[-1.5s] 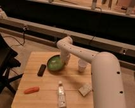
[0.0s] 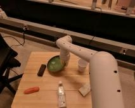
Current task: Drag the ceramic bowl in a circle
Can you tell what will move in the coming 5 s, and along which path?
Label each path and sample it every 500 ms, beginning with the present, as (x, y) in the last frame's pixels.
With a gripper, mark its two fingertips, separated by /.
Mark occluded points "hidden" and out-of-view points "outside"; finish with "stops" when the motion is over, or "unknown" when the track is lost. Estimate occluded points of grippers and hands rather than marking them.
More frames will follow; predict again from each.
green ceramic bowl: (56, 64) (55, 66) (56, 68) (58, 68) (60, 67) (62, 67) (64, 66) (64, 65) (62, 66) (59, 68) (54, 70)
robot's right gripper: (66, 66)/(65, 66) (65, 69)/(64, 69) (67, 73)/(66, 72) (70, 73)/(70, 73) (76, 70)/(75, 70) (74, 66)/(73, 66) (74, 68)/(73, 68) (73, 68)/(72, 67) (72, 68)/(71, 68) (67, 67)/(66, 67) (63, 71)/(62, 71)

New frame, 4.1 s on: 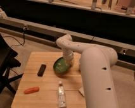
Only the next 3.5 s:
green ceramic bowl: (62, 66) (58, 68) (54, 71) (57, 71) (62, 71) (61, 69) (62, 68) (62, 67)
robot's right gripper: (72, 67)/(71, 67) (66, 67)/(65, 67) (63, 73)/(62, 73) (70, 75)/(68, 75) (72, 73)/(71, 73) (73, 72)/(72, 72) (70, 71)/(70, 70) (73, 70)/(72, 69)

